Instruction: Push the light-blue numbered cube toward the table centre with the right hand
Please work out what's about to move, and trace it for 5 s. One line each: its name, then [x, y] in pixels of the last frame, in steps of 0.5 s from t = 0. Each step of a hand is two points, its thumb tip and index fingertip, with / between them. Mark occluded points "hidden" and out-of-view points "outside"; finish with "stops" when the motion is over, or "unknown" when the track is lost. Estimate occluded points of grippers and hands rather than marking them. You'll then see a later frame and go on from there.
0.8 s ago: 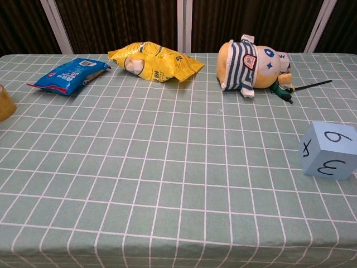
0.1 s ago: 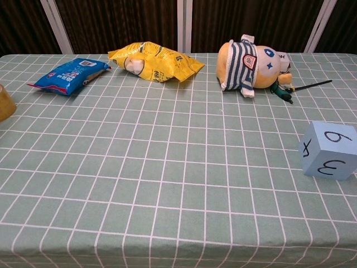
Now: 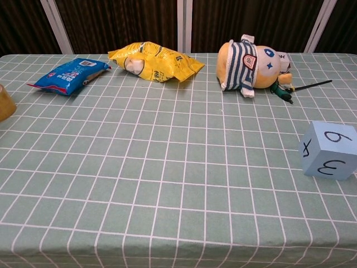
light-blue numbered cube: [330, 150] [330, 150] [330, 150] [309, 144] [289, 137] [277, 131] [269, 128] [270, 126] [279, 122] [288, 121] [289, 121]
right five-fingered robot hand: outside outside outside outside [334, 155]/[296, 153] [308, 138]/[274, 139] [288, 123]/[255, 124] [282, 114]/[248, 113] [290, 107]/[258, 107] [300, 98]/[266, 95] outside

